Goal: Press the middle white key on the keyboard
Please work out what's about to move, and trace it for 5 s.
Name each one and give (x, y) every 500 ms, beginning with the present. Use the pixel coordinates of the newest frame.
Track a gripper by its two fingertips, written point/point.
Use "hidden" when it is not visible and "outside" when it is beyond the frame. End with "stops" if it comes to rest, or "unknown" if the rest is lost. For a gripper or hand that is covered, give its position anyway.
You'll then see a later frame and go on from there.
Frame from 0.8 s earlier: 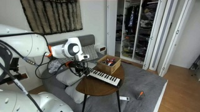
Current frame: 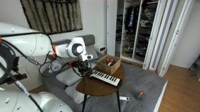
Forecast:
gripper: (90, 78)/(84, 76) (96, 77)/(89, 75) (97, 76)/(93, 75) (97, 76)/(97, 76) (98, 76)/(98, 76) (99, 77)/(99, 77) (99, 78)/(99, 78) (99, 78)/(99, 78) (100, 77)/(100, 77) (102, 74)/(99, 74) (104, 73)/(97, 71)

